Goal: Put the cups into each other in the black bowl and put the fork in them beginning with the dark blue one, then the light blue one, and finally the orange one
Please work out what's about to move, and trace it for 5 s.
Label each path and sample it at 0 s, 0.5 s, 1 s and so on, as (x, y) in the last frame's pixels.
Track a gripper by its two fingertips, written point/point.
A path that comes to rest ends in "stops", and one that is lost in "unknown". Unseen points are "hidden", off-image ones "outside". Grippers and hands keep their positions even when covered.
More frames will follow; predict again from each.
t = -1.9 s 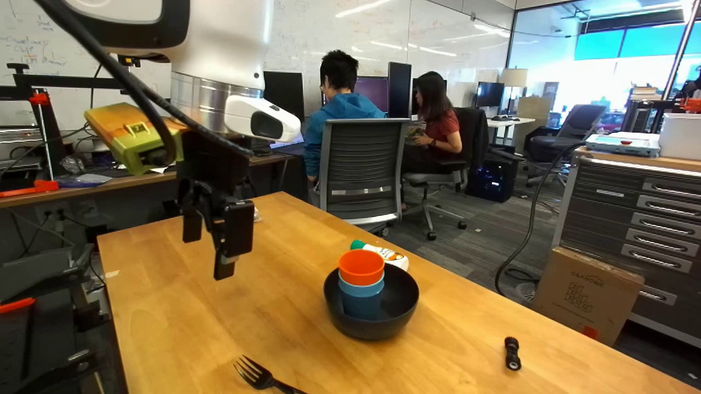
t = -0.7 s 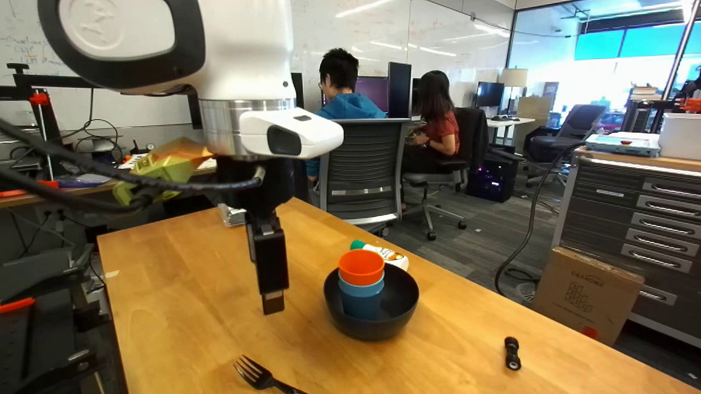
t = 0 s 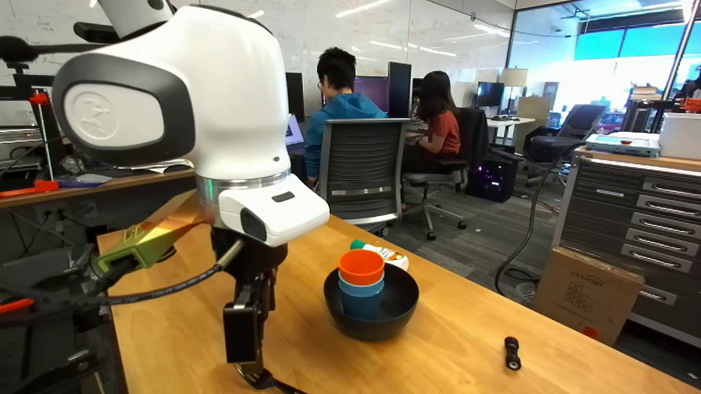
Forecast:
black plastic fork: (288, 389) (288, 389) (288, 389) (288, 389) (288, 389) (288, 388) (288, 387) (290, 384) (306, 368) (332, 321) (360, 257)
gripper: (255, 369)/(267, 312) (277, 384)/(291, 325) outside/(306, 354) outside/(301, 347) outside/(292, 348) outside/(283, 362) outside/(281, 386) (279, 393)/(281, 386) (293, 374)/(295, 367) (316, 356)/(317, 349) (353, 283)/(353, 278)

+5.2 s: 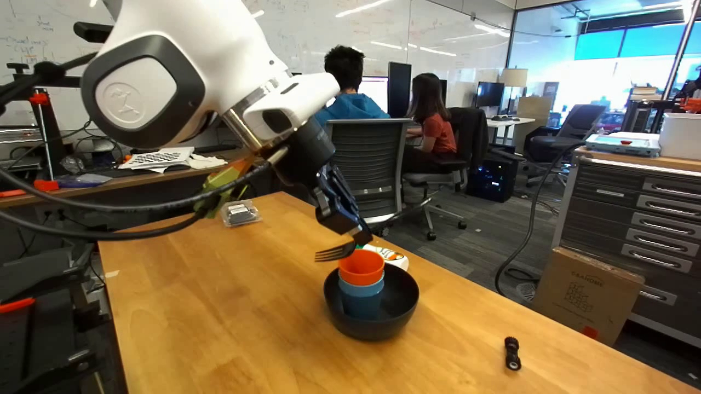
black plastic fork: (371, 231) (360, 180) (358, 179) (376, 207) (390, 216) (390, 222) (381, 257) (379, 264) stops
gripper: (366, 241)/(365, 236) (357, 185)/(355, 182) (353, 181)/(350, 179) (375, 218)/(372, 215) (390, 226)/(388, 224) (389, 228)/(386, 225) (393, 236)/(380, 223) (386, 240)/(366, 219) (363, 216)/(342, 192) (321, 217)/(305, 191) (281, 251)/(269, 218)

